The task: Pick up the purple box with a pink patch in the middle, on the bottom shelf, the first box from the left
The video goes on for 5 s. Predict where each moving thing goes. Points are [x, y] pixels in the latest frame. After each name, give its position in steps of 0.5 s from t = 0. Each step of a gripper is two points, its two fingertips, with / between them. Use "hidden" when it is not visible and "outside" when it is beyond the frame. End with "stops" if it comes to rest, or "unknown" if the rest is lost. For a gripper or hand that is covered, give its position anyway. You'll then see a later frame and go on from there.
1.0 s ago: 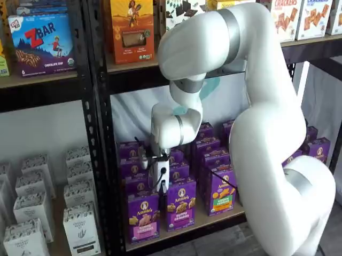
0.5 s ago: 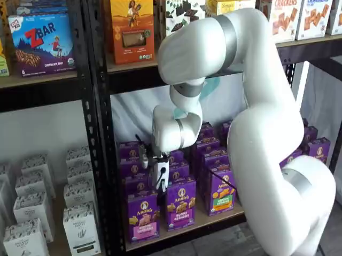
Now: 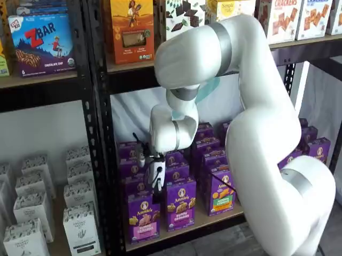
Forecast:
white gripper with black fingers: [157, 203]/[154, 193] [153, 205]/[151, 195] [152, 208]/[150, 197] [153, 210]/[150, 198] [153, 212]/[150, 201] [152, 213]/[149, 202] [150, 214]/[148, 204] [149, 214]/[147, 206] [148, 213]/[147, 207] [149, 212]/[148, 206] [151, 212]/[150, 206]

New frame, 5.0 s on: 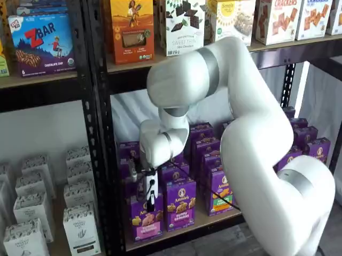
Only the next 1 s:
purple box with pink patch: [147, 217] [152, 221] [159, 223]
white gripper with black fingers: [151, 212]/[150, 206] [156, 214]/[155, 209] [164, 215]/[162, 209]

